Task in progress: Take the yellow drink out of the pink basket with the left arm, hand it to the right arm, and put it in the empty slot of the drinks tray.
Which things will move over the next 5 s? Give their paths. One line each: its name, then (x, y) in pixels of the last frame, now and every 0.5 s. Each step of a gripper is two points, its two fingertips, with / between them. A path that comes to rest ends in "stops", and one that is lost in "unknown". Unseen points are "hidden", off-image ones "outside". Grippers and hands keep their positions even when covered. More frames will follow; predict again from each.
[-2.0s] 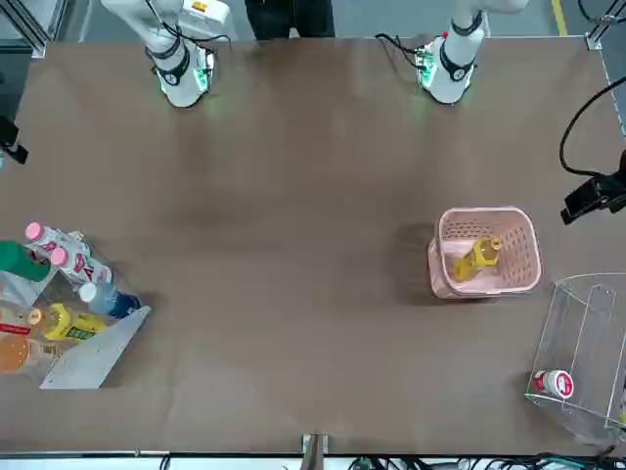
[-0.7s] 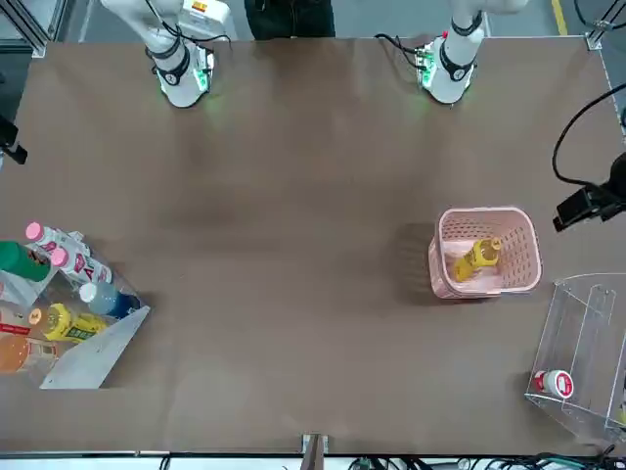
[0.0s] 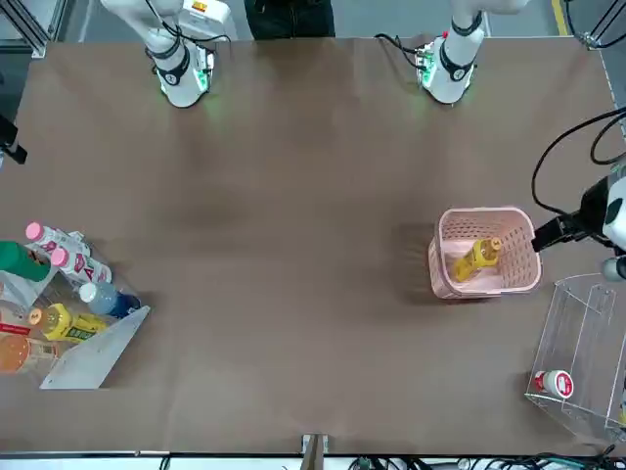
right gripper: (536, 251)/(578, 241) (517, 262)/(555, 253) (498, 264)/(533, 257) (487, 263)/(520, 258) (480, 264)/(511, 258) (476, 262)/(506, 255) (477, 258)/(505, 251) (480, 255)/(505, 249) (482, 254)/(504, 247) stops

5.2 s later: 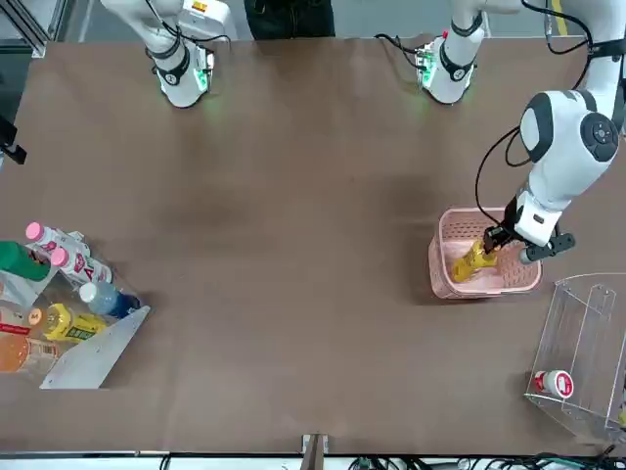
yellow drink bottle: (476, 258) (475, 260) (474, 259) (477, 252) (484, 239) (486, 227) (462, 222) (425, 222) (389, 224) (360, 236) (343, 255)
right gripper: (487, 252)/(501, 246) (487, 252)/(500, 246) (487, 250)/(501, 245) (492, 242)/(505, 236) (501, 227)/(516, 221) (503, 213)/(520, 207) (477, 209)/(495, 203) (436, 208)/(453, 204) (391, 209)/(409, 206) (354, 221)/(370, 220) (334, 241)/(350, 240)

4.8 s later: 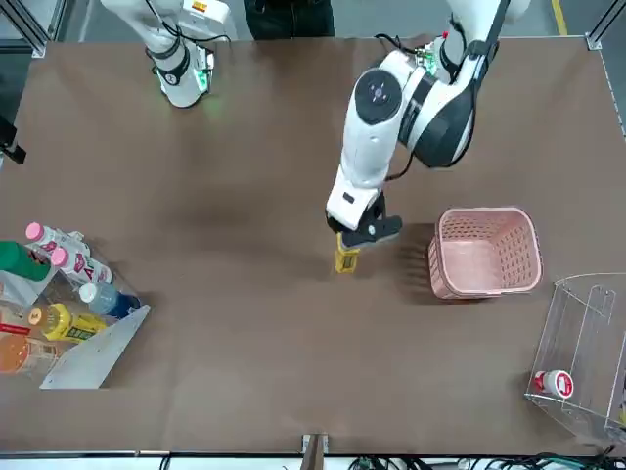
yellow drink bottle: (347, 249) (336, 265) (319, 263) (314, 269) (309, 278) (307, 284) stops
left gripper: (22, 163)/(0, 170) (22, 163)/(0, 170) (22, 163)/(0, 170) (22, 163)/(0, 170) (22, 163)/(0, 171) (21, 166)/(0, 174) (26, 166)/(0, 174) (63, 160)/(17, 171) (148, 145)/(101, 158) (235, 156)/(192, 161) (279, 189)/(240, 190)
right gripper: (338, 234)/(354, 233) (328, 251)/(343, 250) (310, 248)/(326, 247) (305, 253)/(321, 252) (302, 264)/(316, 263) (299, 271)/(316, 270) (297, 267)/(325, 264) (334, 252)/(369, 247) (431, 244)/(474, 236) (506, 236)/(550, 220) (538, 226)/(584, 209)

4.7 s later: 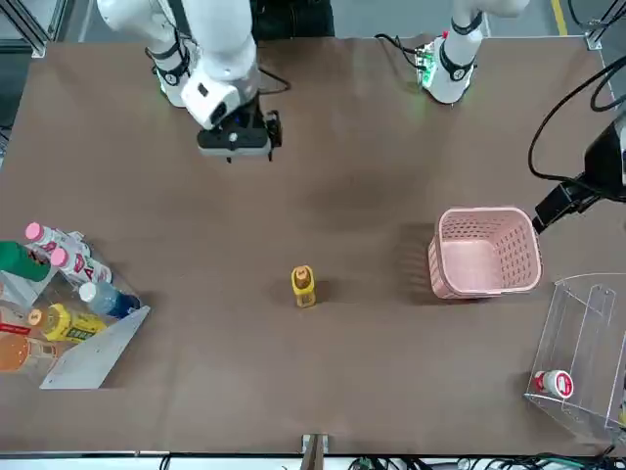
yellow drink bottle: (303, 286) (303, 286) (303, 286) (303, 286) (303, 286) (303, 286) (303, 286) (303, 286) (303, 286) (303, 283) (273, 255)
left gripper: (270, 161)/(229, 162) (284, 207)/(248, 208) (298, 254)/(266, 255) (306, 267)/(276, 268) (313, 271)/(284, 272) (317, 274)/(289, 275) (317, 275)/(290, 276) (314, 276)/(293, 276) (311, 275)/(296, 275) (309, 273)/(295, 273) (279, 240)/(262, 241)
right gripper: (536, 233)/(581, 213) (540, 221)/(586, 206) (544, 210)/(591, 198) (550, 204)/(597, 195) (556, 200)/(604, 192) (563, 194)/(612, 188) (572, 185)/(621, 180) (575, 174)/(624, 170) (573, 164)/(622, 161) stops

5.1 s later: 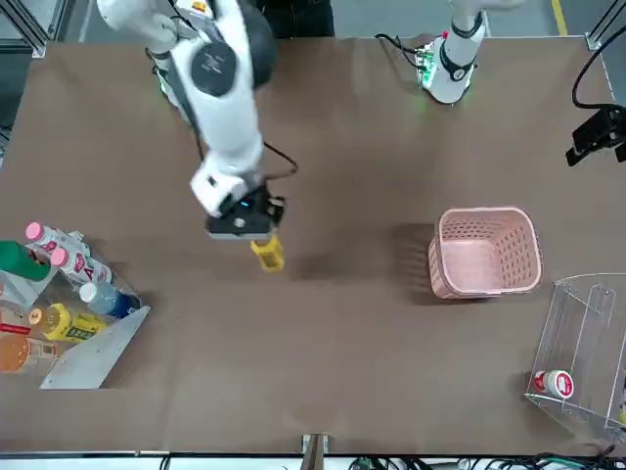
yellow drink bottle: (266, 249) (201, 232) (97, 250) (32, 238) (12, 254) (13, 280) (17, 286) (22, 288) (29, 291) (37, 291) (41, 291)
left gripper: (271, 232)/(254, 233) (193, 215)/(174, 217) (74, 236)/(61, 237) outside outside outside outside outside outside (10, 283)/(1, 280) (16, 287)/(3, 280)

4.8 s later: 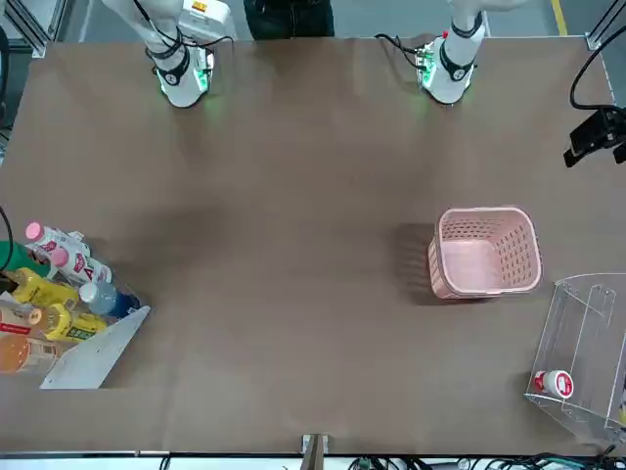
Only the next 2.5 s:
left gripper: (16, 286)/(3, 281) (17, 289)/(3, 280) (19, 292)/(2, 278) (25, 272)/(2, 258) (40, 218)/(3, 209) (49, 186)/(3, 179)

